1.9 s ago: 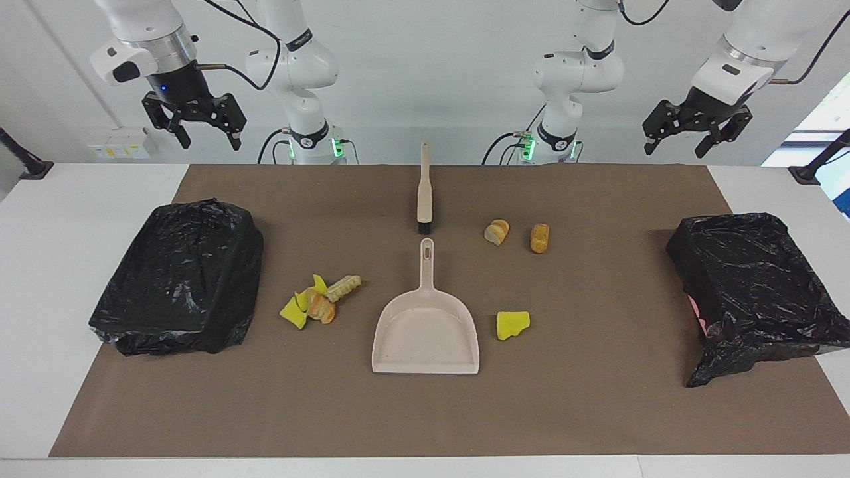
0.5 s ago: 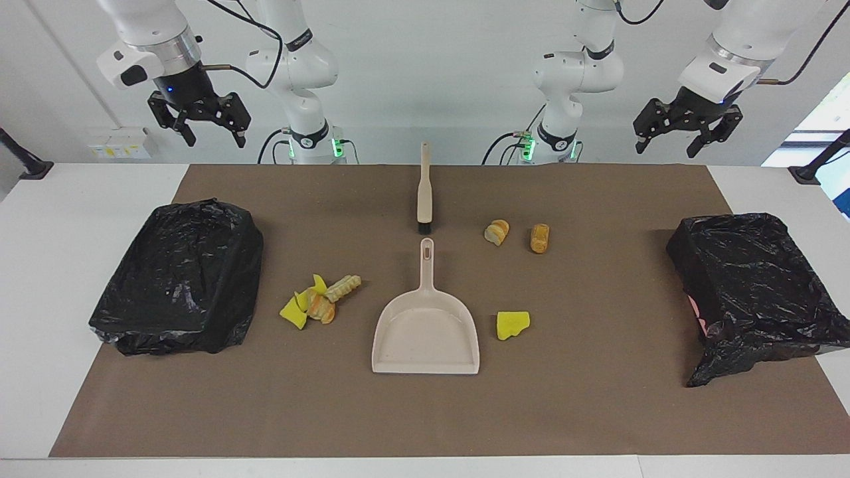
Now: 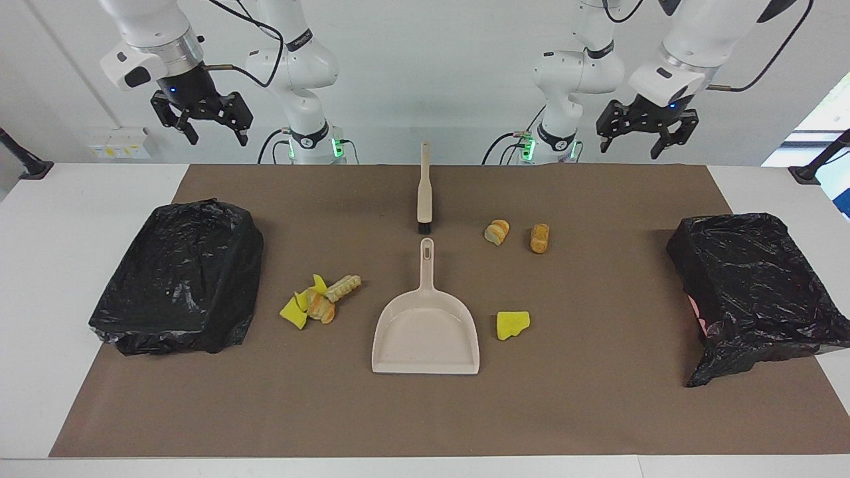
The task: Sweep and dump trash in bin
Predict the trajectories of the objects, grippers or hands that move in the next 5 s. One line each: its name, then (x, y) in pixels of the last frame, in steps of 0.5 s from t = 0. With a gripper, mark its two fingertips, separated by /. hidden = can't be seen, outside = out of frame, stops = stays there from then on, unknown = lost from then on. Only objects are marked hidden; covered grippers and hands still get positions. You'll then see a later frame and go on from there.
beige hand brush: (425, 193) (425, 193) (425, 193) (425, 193) (425, 193) (425, 194) (430, 197) (469, 207) (554, 223) (560, 210) (547, 214)
robot's left gripper: (546, 152)/(589, 157) (466, 164)/(503, 169) (422, 167)/(454, 172) (413, 163)/(443, 169) (416, 160)/(445, 166) (424, 166)/(435, 168) (440, 169)/(449, 170) (496, 192)/(506, 191) (535, 190)/(544, 187) (533, 184)/(540, 178) (501, 181)/(507, 174)
robot's right gripper: (197, 140)/(242, 141) (203, 143)/(248, 144) (206, 156)/(251, 158) (206, 164)/(251, 166) (206, 166)/(251, 168) (206, 166)/(251, 168) (207, 167)/(251, 170) (240, 181)/(285, 184) (325, 247)/(367, 251) (389, 270)/(428, 272) (401, 272)/(437, 274)

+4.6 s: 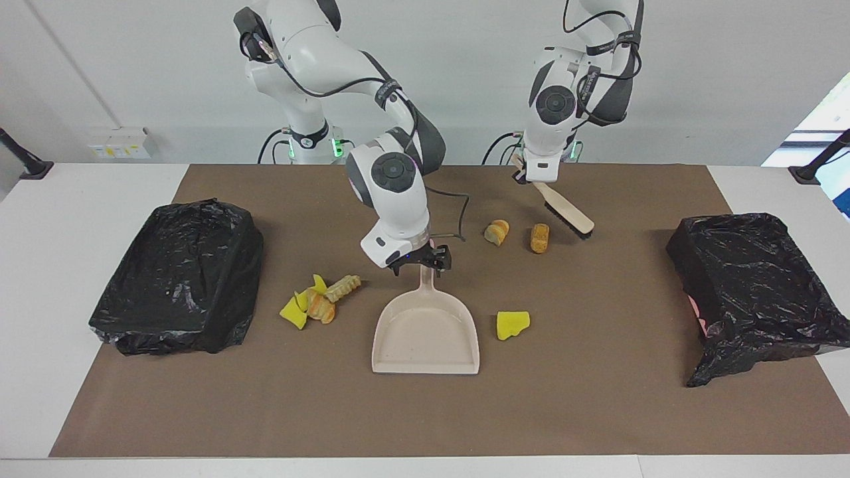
beige hand brush: (560, 207) (544, 216) (528, 224) (536, 238) (506, 204) (488, 193) (507, 223) (514, 236) (488, 250) (463, 244) (456, 239)
beige dustpan: (425, 320) (425, 320) (425, 320) (418, 326) (390, 295) (389, 270) (395, 262) (400, 257) (411, 255) stops
small croissant piece: (497, 232) (497, 232) (497, 232) (497, 232) (497, 232) (497, 232) (496, 244) (494, 251) (469, 253) hidden (438, 242)
brown bread roll: (539, 238) (536, 245) (533, 253) (530, 272) (530, 274) (530, 274) (530, 274) (530, 274) (481, 293) (463, 308) (462, 308)
robot's left gripper: (527, 181)/(533, 176) (499, 185)/(504, 179) (499, 221)/(503, 215) (505, 223)/(510, 216) (474, 189)/(478, 182) (456, 186)/(459, 178) (477, 219)/(480, 212) (486, 226)/(492, 221) (475, 219)/(484, 219) (457, 208)/(466, 210) (441, 193)/(450, 196)
robot's right gripper: (397, 273)/(435, 274) (402, 271)/(438, 272) (414, 268)/(437, 269) (406, 268)/(419, 267) (341, 243)/(353, 236) (330, 243)/(337, 232) (340, 246)/(345, 236) (353, 238)/(358, 228) (360, 234)/(365, 225) stops

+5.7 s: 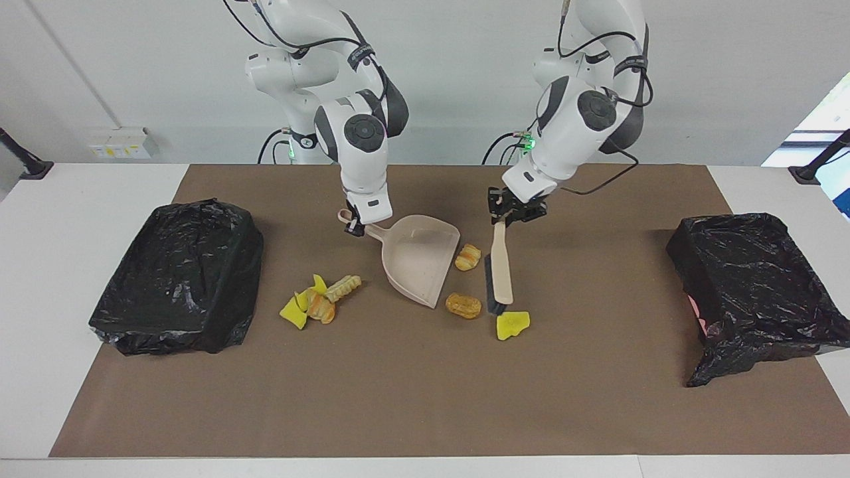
beige hand brush: (499, 263) (554, 309) (501, 278) (464, 255) (461, 248) (470, 240) (478, 226) (462, 214) (494, 199) (470, 180) (448, 173)
beige dustpan: (413, 255) (420, 260) (420, 260) (420, 260) (420, 260) (420, 260) (420, 260) (420, 260) (420, 262) (405, 266) (339, 267)
small croissant piece: (467, 258) (474, 263) (473, 260) (470, 256) (462, 249) (451, 243) (451, 244) (438, 241) (440, 242) (430, 247) (371, 247)
brown bread roll: (464, 305) (464, 305) (439, 281) (420, 263) (415, 257) (416, 256) (416, 256) (416, 256) (416, 258) (400, 262) (333, 261)
yellow and green sponge piece: (513, 324) (513, 324) (467, 293) (434, 271) (428, 271) (429, 280) (429, 280) (429, 280) (429, 282) (412, 287) (341, 290)
robot's left gripper: (533, 249)/(543, 252) (561, 268)/(571, 272) (524, 250)/(533, 255) (476, 217)/(484, 223) (470, 205)/(479, 210) (479, 207)/(488, 207) (462, 187)/(471, 187) (452, 183)/(461, 184) (480, 163)/(489, 163) (453, 151)/(462, 151) (432, 149)/(441, 149)
robot's right gripper: (364, 232)/(371, 223) (370, 228)/(378, 220) (370, 228)/(378, 220) (370, 229)/(377, 221) (370, 228)/(377, 221) (370, 228)/(377, 221) (370, 228)/(377, 221) (370, 228)/(378, 221) (371, 230)/(379, 222) (357, 230)/(366, 222) (277, 217)/(290, 210)

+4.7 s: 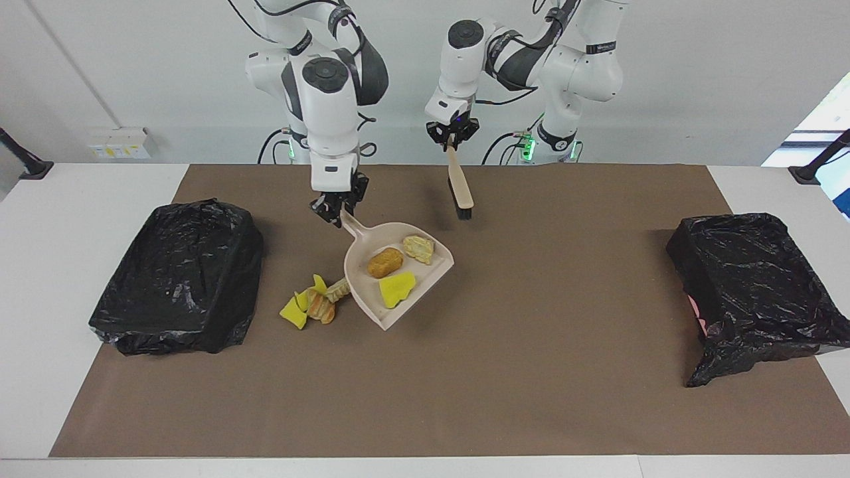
beige dustpan: (392, 267) (311, 267) (245, 252) (179, 237) (149, 235) (124, 237) (109, 239) (106, 207) (127, 185) (187, 201) (242, 219)
small croissant piece: (418, 248) (347, 247) (282, 232) (218, 217) (187, 214) (166, 217) (196, 221) (201, 222) (201, 222) hidden (201, 222)
brown bread roll: (385, 262) (306, 260) (241, 246) (176, 231) (146, 230) (129, 233) (172, 251) stops
yellow and green sponge piece: (396, 288) (313, 291) (248, 273) (185, 255) (160, 249) (143, 252) (152, 264) (168, 266) (174, 269) (184, 274) (187, 276)
robot's left gripper: (442, 149)/(450, 149) (433, 151)/(441, 151) (433, 154)/(442, 154) (434, 155)/(442, 155) (430, 168)/(461, 169) (478, 196)/(516, 199) (552, 164)/(598, 168) (595, 157)/(642, 160) (628, 159)/(675, 163) (639, 155)/(688, 159) (643, 155)/(692, 160)
robot's right gripper: (337, 225)/(348, 218) (247, 217)/(260, 209) (161, 206)/(175, 199) (101, 194)/(114, 185) (52, 201)/(65, 191) (26, 206)/(35, 195) (22, 216)/(27, 204) (24, 188)/(29, 175) (62, 146)/(69, 133) (128, 158)/(139, 149) (225, 172)/(240, 167)

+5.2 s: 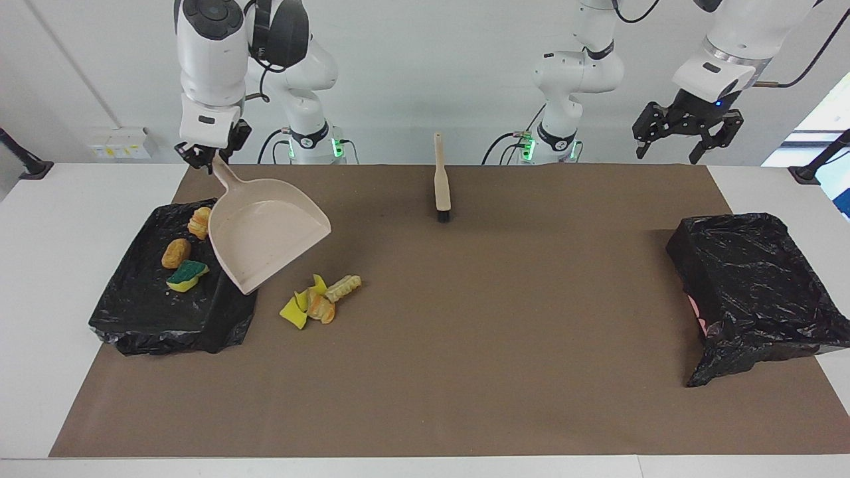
beige dustpan: (262, 226) (366, 274) (412, 304) (445, 318) (453, 320) stops
robot's left gripper: (642, 155)/(692, 160) (641, 155)/(690, 160) (640, 169)/(689, 174) (641, 166)/(690, 171) (642, 166)/(691, 171) (642, 166)/(691, 171) (645, 169)/(694, 174) (615, 200)/(664, 206) (531, 234)/(576, 238) (460, 251)/(501, 255) (431, 257)/(470, 260)
robot's right gripper: (257, 180)/(271, 176) (353, 214)/(367, 214) (414, 256)/(427, 255) (439, 264)/(452, 263) (438, 267)/(450, 266) (433, 268)/(456, 266) (401, 269)/(440, 269) (375, 202)/(416, 201) (406, 165)/(442, 162) (425, 159)/(457, 159) (427, 157)/(456, 158)

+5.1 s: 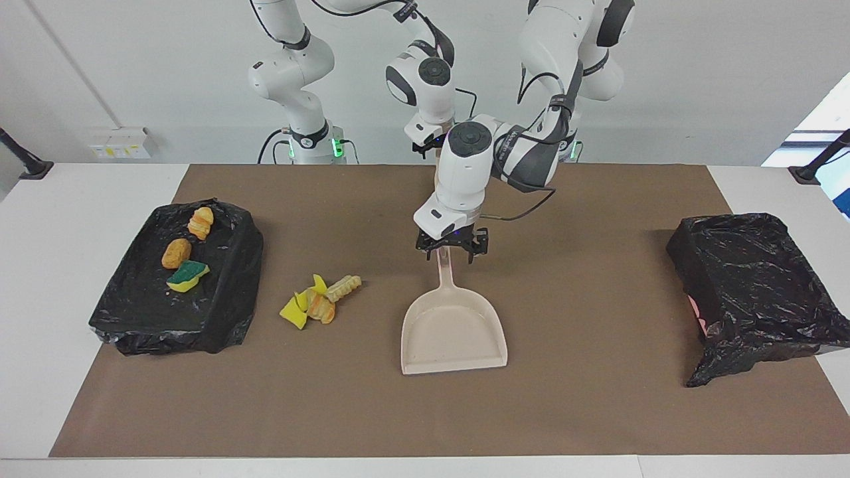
beige hand brush: hidden hidden hidden (414, 174) (383, 177) (326, 201) (299, 238) (295, 267) (329, 271) (376, 259) (397, 252)
beige dustpan: (453, 320) (453, 320) (450, 320) (445, 327) (447, 323) (449, 305) (444, 289) (438, 278) (436, 272) stops
yellow sponge wedge: (294, 313) (294, 313) (294, 313) (294, 313) (294, 313) (294, 313) (297, 313) (304, 311) (345, 298) (393, 283) (412, 276)
curved yellow sponge scrap: (312, 291) (312, 291) (312, 291) (312, 291) (312, 291) (312, 291) (314, 290) (318, 289) (359, 287) (410, 283) (432, 279)
orange striped croissant: (320, 308) (320, 308) (320, 308) (320, 308) (320, 308) (320, 308) (322, 308) (325, 307) (357, 304) (391, 304) (401, 308)
pale ridged pastry: (343, 287) (343, 287) (343, 287) (343, 287) (343, 287) (343, 287) (345, 287) (348, 287) (382, 286) (420, 276) (433, 266)
robot's left gripper: (428, 258)/(466, 261) (428, 269)/(461, 270) (445, 274)/(457, 275) (460, 274)/(472, 278) (489, 264)/(497, 273) (489, 255)/(495, 265) (475, 250)/(480, 259) (478, 247)/(482, 256) stops
robot's right gripper: (426, 157)/(455, 158) (434, 158)/(449, 158) (437, 158)/(444, 158) (408, 146)/(417, 146) (334, 162)/(344, 162) (282, 214)/(292, 214) (260, 246)/(271, 246) (280, 247)/(290, 247) (326, 236)/(335, 235) (384, 222)/(393, 220) (390, 212)/(399, 210)

